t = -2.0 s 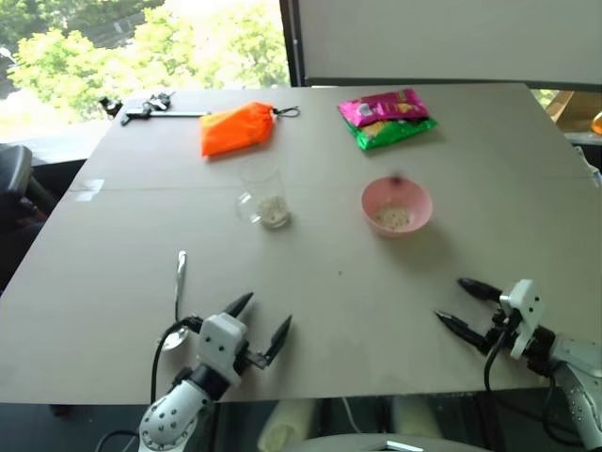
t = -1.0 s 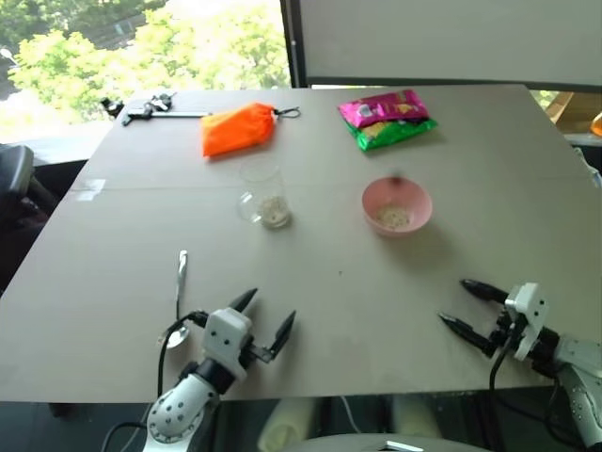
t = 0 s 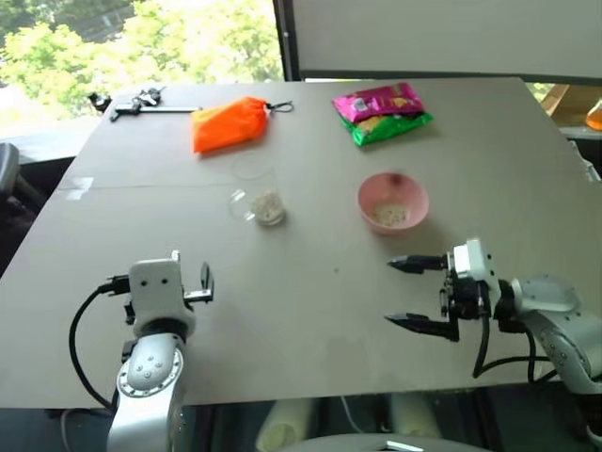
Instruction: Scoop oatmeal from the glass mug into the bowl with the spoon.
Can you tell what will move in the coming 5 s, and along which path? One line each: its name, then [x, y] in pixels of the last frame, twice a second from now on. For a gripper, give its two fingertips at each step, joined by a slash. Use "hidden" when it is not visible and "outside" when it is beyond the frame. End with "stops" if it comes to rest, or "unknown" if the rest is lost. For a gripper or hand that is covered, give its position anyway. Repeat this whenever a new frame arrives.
metal spoon: [171, 304] [172, 303] [186, 299] [199, 291] [297, 284] [321, 298] [325, 301] [328, 287] [338, 253] [349, 218] [353, 211]
clear glass mug: [258, 191] [265, 190] [269, 194] [263, 193] [258, 191] [247, 193] stops
left gripper: [158, 265]/[206, 263] [135, 297]/[179, 297] [187, 291]/[194, 290] [204, 285]/[210, 285] [308, 277]/[311, 280] [333, 292]/[337, 296] [337, 296]/[340, 301] [314, 283]/[322, 288] [263, 248]/[283, 254] [212, 213]/[244, 220] [203, 198]/[227, 203]
right gripper: [384, 316]/[388, 263] [372, 313]/[373, 256] [374, 312]/[374, 253] [363, 283]/[368, 229] [333, 254]/[347, 232] [323, 248]/[336, 236] [325, 249]/[329, 243] [329, 240]/[333, 235] [342, 208]/[347, 203] [355, 176]/[360, 171] [359, 170]/[364, 166]

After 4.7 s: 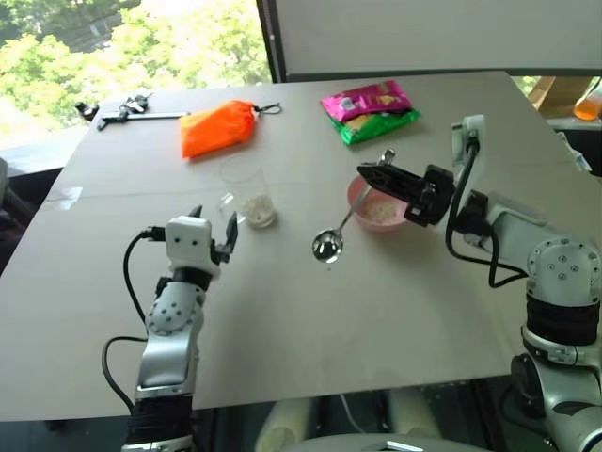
metal spoon: [351, 211] [355, 212] [357, 212] [347, 165] [324, 115] [310, 132] [320, 177] [321, 190] [325, 191] [335, 176] [349, 155]
clear glass mug: [248, 193] [244, 194] [245, 203] [258, 203] [273, 198] [290, 197] [311, 195] stops
left gripper: [201, 205]/[236, 211] [205, 193]/[221, 197] [208, 188]/[216, 192] [222, 183]/[229, 186] [238, 177]/[245, 180] [259, 172]/[265, 175] [287, 165]/[293, 169] [292, 163]/[298, 168] [294, 163]/[299, 168] [292, 163]/[296, 167] [288, 163]/[293, 167]
right gripper: [357, 169]/[362, 165] [361, 171]/[366, 166] [363, 171]/[368, 167] [351, 122]/[357, 118] [322, 69]/[329, 63] [301, 92]/[307, 86] [310, 145]/[316, 140] [316, 158]/[321, 153] [328, 158]/[334, 154] [346, 143]/[352, 139] [363, 123]/[369, 119]

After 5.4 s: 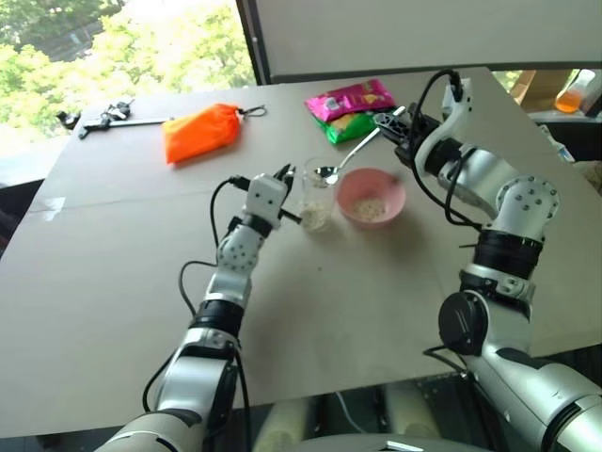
metal spoon: [356, 150] [364, 142] [382, 134] [393, 133] [380, 143] [364, 143] [334, 105] [319, 169] [290, 187] [265, 202] [267, 211]
clear glass mug: [314, 194] [314, 193] [313, 190] [309, 187] [302, 185] [297, 184] [299, 185] [298, 186] [277, 198] [258, 210] [262, 212]
left gripper: [290, 164]/[295, 168] [289, 163]/[295, 166] [287, 161]/[293, 165] [281, 160]/[287, 164] [272, 159]/[278, 162] [266, 157]/[272, 160] [269, 158]/[275, 161] [268, 161]/[274, 164] [244, 184]/[256, 189] [221, 206]/[241, 212] [220, 213]/[240, 220]
right gripper: [373, 118]/[379, 114] [384, 112]/[390, 109] [407, 105]/[413, 102] [414, 104]/[420, 100] [384, 113]/[390, 108] [358, 110]/[364, 104] [346, 61]/[352, 56] [316, 100]/[330, 95] [338, 88]/[355, 84] [362, 88]/[379, 85] [364, 110]/[387, 107]

